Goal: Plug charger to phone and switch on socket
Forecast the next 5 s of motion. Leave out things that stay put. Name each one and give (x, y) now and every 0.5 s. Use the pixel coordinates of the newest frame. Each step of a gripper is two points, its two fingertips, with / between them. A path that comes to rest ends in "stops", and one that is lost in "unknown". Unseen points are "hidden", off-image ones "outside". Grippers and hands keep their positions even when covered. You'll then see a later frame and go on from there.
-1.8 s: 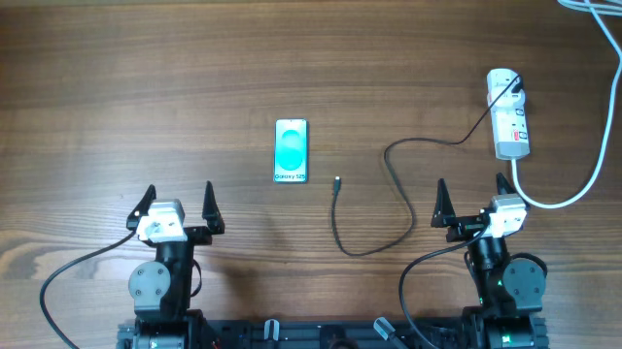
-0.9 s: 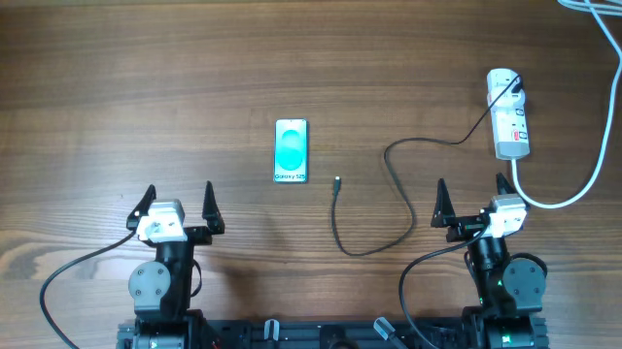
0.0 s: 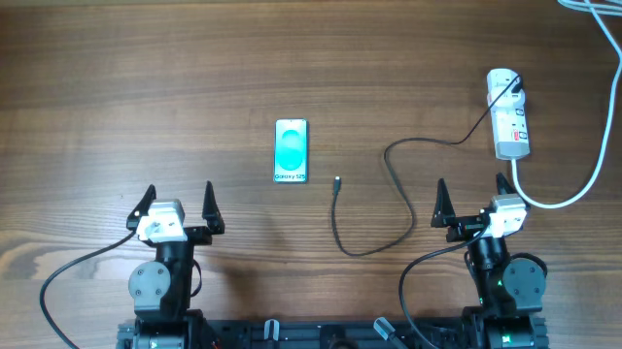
robot's left gripper: (155, 187)/(209, 184) (155, 187)/(209, 184) (155, 187)/(209, 184) (155, 187)/(209, 184) (155, 187)/(209, 184) (155, 187)/(209, 184) (156, 186)/(209, 184) (270, 233)/(291, 290) (279, 247)/(291, 307) (279, 247)/(291, 307) (277, 242)/(291, 303)

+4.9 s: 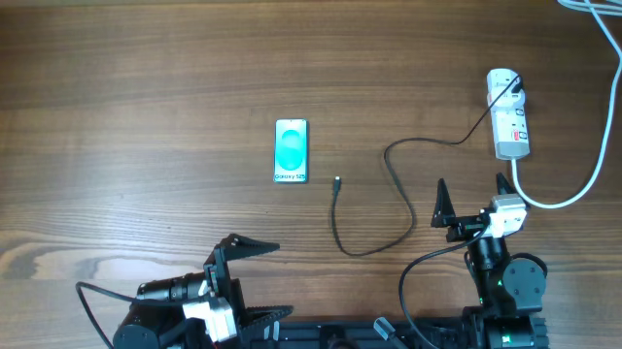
robot's left gripper: (279, 247)/(291, 307) (235, 187)/(268, 225) (219, 179)/(253, 210) (206, 145)/(247, 146) (264, 160)/(300, 152) (255, 140)/(305, 131) (276, 138)/(326, 138) (269, 114)/(318, 115) (271, 128)/(318, 122) (274, 136)/(319, 133) (274, 144)/(318, 141)

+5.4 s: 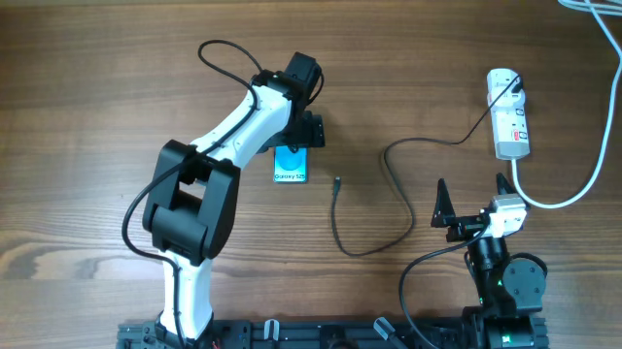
phone with turquoise screen: (291, 151) (291, 151) (291, 151) (290, 151) (290, 151) (290, 151) (291, 152) (292, 158) (301, 164) (308, 148) (313, 131)
robot's left gripper: (270, 147)/(313, 143) (273, 151)/(316, 150) (274, 149)/(316, 149) (271, 150)/(313, 150) (269, 151)/(311, 150) (275, 153)/(312, 152) (278, 153)/(309, 152) (280, 160)/(308, 159) (292, 167)/(321, 162) (343, 171)/(363, 152) (323, 134)/(328, 101)

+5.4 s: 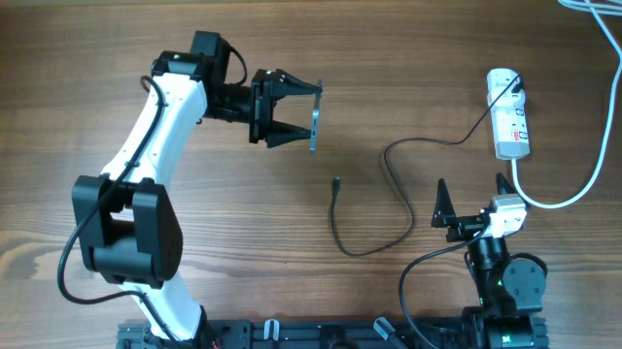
robot's right gripper: (442, 180)/(496, 175) (440, 181)/(494, 174) (438, 180)/(450, 181) (526, 216)/(542, 174) (442, 157)/(471, 174) (397, 169)/(423, 209) (361, 174)/(397, 183) (337, 156)/(397, 159) (299, 137)/(361, 134) (291, 117)/(349, 119) (302, 107)/(325, 109)

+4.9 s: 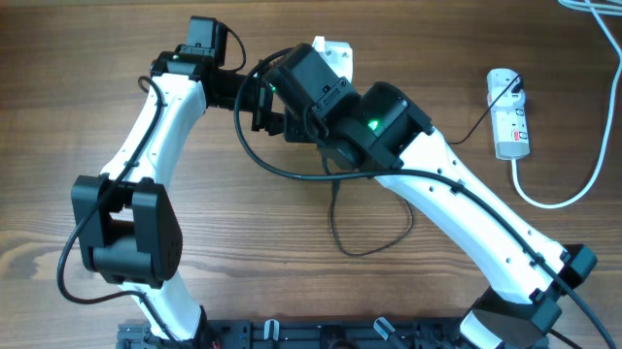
robot's left gripper: (314, 120)/(319, 85) (314, 120)/(319, 85) (314, 120)/(319, 85) (314, 120)/(320, 84) (314, 119)/(319, 84) (311, 129)/(319, 75) (312, 120)/(318, 84) (313, 109)/(315, 90) (313, 106)/(315, 93) (311, 100)/(312, 94) (314, 101)/(314, 100)
robot's right gripper: (297, 108)/(328, 110) (310, 104)/(325, 105) (311, 104)/(324, 105) (313, 104)/(322, 105) (319, 105)/(320, 105) (325, 95)/(326, 95) (325, 94)/(325, 95) (311, 97)/(311, 99) (311, 97)/(311, 99) (307, 94)/(307, 97) (313, 73)/(318, 108)

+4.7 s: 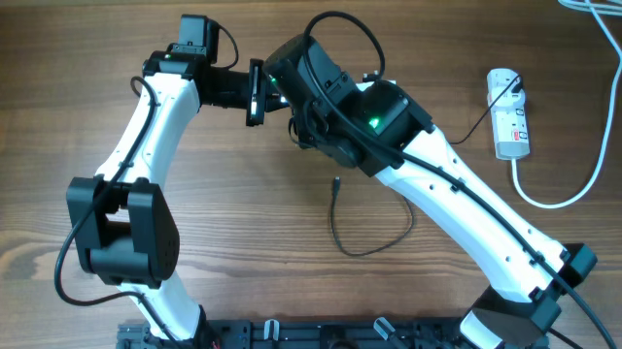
phone with turquoise screen: (307, 101) (309, 109) (269, 131) (253, 137) stops
robot's left gripper: (312, 98)/(312, 98) (308, 104)/(308, 103) (266, 131)/(267, 131) (253, 133)/(254, 133) stops
robot's right gripper: (305, 83)/(307, 102) (338, 79)/(355, 125) (342, 129)/(399, 139) (322, 192)/(350, 189) (326, 192)/(343, 193) (335, 182)/(349, 186) (333, 190)/(347, 194) (334, 193)/(344, 195) stops

